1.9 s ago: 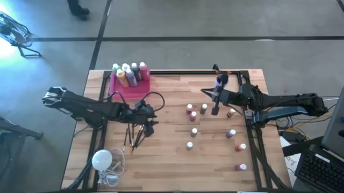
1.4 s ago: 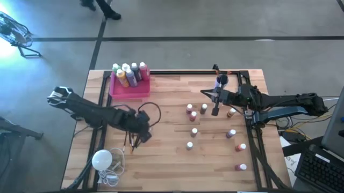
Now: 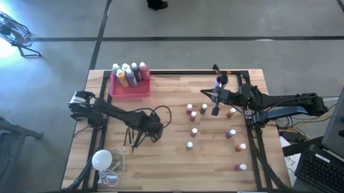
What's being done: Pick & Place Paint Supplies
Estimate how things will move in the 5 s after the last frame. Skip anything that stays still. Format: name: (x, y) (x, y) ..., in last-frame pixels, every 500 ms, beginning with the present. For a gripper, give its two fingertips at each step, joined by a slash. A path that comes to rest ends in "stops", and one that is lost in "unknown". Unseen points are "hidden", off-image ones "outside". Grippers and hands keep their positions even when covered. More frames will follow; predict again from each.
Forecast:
black paintbrush with golden bristles: (142, 139) (142, 139) (142, 139) (148, 133) (156, 124) (164, 115) (165, 113) (161, 114) stops
robot's left gripper: (152, 126)/(154, 129) (152, 126)/(154, 129) (151, 126)/(153, 129) (152, 127)/(153, 128) (157, 128)/(157, 128) (170, 112)/(170, 112) (170, 111)/(170, 111) (162, 113)/(162, 113) stops
robot's right gripper: (201, 91)/(201, 91) (201, 91)/(201, 91) (200, 91)/(200, 91) (200, 91)/(200, 91) (200, 92)/(200, 92) (200, 93)/(200, 93) (189, 99)/(189, 99) (177, 113)/(177, 108) (170, 120)/(169, 112) (163, 120)/(161, 113) (162, 118)/(161, 113)

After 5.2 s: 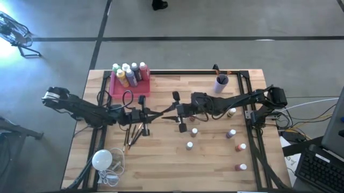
black paintbrush with golden bristles: (160, 115) (160, 115) (161, 115) (177, 100) (206, 78) (220, 73) (223, 75) (223, 76) (223, 77) stops
robot's left gripper: (163, 113)/(163, 113) (163, 113)/(163, 114) (163, 113)/(163, 114) (161, 104)/(163, 108) stops
robot's right gripper: (162, 118)/(161, 114) (161, 118)/(160, 115) (161, 116)/(161, 116) (175, 98)/(175, 98) (204, 75)/(204, 74) (217, 67)/(217, 67) (218, 69)/(218, 69) (220, 70)/(220, 70) (219, 73)/(219, 73) (220, 77)/(220, 77) (220, 78)/(220, 78)

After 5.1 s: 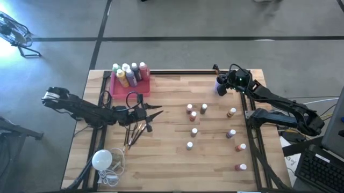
robot's left gripper: (162, 106)/(163, 111) (162, 106)/(163, 111) (162, 106)/(163, 111) (162, 106)/(163, 111) (162, 106)/(163, 111) (162, 106)/(163, 111) (162, 107)/(164, 111) (156, 111)/(157, 115) (150, 112)/(151, 115) (149, 117)/(150, 122) (149, 118)/(151, 122)
robot's right gripper: (220, 78)/(220, 78) (220, 78)/(220, 78) (220, 78)/(220, 78) (219, 80)/(221, 78) (219, 71)/(223, 68) (210, 77)/(211, 74) (197, 93)/(197, 92) (190, 103)/(190, 103) stops

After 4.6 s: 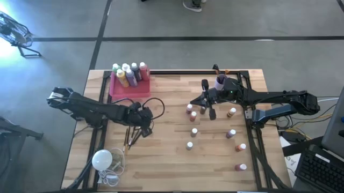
dark-handled paintbrush: (139, 135) (139, 135) (139, 135) (139, 135) (139, 134) (141, 133) (147, 129) (154, 122) (160, 116) stops
thin paintbrush with gold tip: (126, 139) (126, 139) (126, 139) (126, 139) (126, 139) (121, 134) (115, 125) (114, 123) stops
thin black paintbrush: (129, 134) (129, 134) (129, 134) (129, 134) (129, 134) (126, 130) (122, 124) (121, 127) stops
black paintbrush with silver ferrule: (132, 137) (132, 137) (132, 137) (132, 137) (132, 137) (130, 132) (126, 126) (128, 125) stops
robot's left gripper: (149, 117)/(151, 121) (149, 118)/(151, 122) (150, 119)/(152, 123) (148, 118)/(150, 122) (148, 119)/(150, 122) (151, 121)/(151, 121) (161, 124)/(161, 124) (163, 112)/(163, 112) stops
robot's right gripper: (190, 103)/(190, 103) (190, 103)/(190, 103) (190, 103)/(190, 103) (190, 103)/(190, 103) (190, 103)/(190, 103) (190, 103)/(190, 103) (190, 103)/(190, 103) (190, 104)/(190, 104) (184, 111)/(183, 110) (172, 117)/(171, 112) (163, 119)/(162, 114)

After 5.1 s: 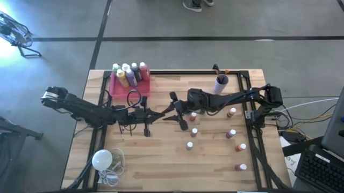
dark-handled paintbrush: (161, 116) (162, 116) (163, 116) (183, 98) (202, 79) (214, 75) (221, 74) (221, 75) (221, 77) stops
robot's right gripper: (163, 119)/(161, 115) (162, 118)/(162, 117) (162, 117)/(162, 116) (168, 115)/(168, 114) (200, 79)/(200, 78) (217, 66)/(218, 66) (220, 70)/(220, 70) (220, 75)/(220, 75) (220, 78)/(220, 77) (221, 79)/(221, 79) (220, 81)/(220, 80)

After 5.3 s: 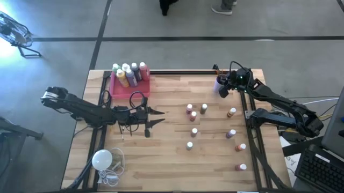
robot's left gripper: (165, 113)/(165, 119) (165, 113)/(165, 119) (165, 113)/(165, 119) (165, 114)/(165, 120) (156, 110)/(157, 115) (130, 103)/(133, 107) (120, 110)/(124, 112) (115, 114)/(119, 117) (113, 116)/(117, 119) (112, 115)/(115, 118) (109, 116)/(112, 118)
robot's right gripper: (220, 81)/(220, 81) (219, 80)/(222, 77) (218, 73)/(221, 70) (207, 79)/(208, 76) (198, 95)/(198, 94) (186, 98)/(186, 96) stops

